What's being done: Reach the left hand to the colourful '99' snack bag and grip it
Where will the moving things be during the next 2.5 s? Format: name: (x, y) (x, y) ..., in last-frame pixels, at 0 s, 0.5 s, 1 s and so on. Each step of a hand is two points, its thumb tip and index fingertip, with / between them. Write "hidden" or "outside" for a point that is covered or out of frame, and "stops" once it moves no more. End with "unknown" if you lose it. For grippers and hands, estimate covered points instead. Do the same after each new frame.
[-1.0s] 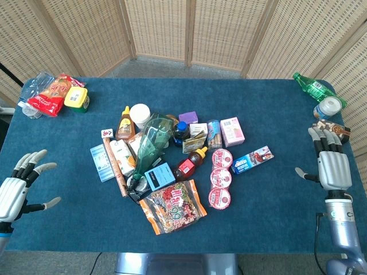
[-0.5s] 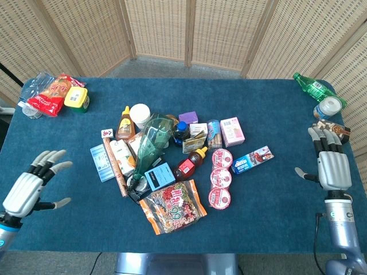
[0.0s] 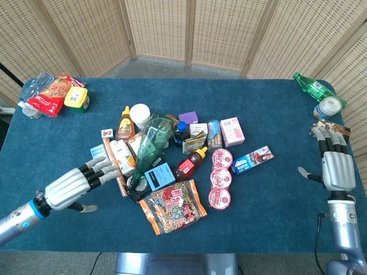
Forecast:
left hand: (96, 208)/(120, 174) (127, 207)/(163, 187) (143, 214)/(181, 200) (153, 216)/(193, 207) (158, 215)/(189, 211) (162, 213)/(186, 209)
right hand: (299, 168)/(313, 128) (301, 167)/(318, 127) stops

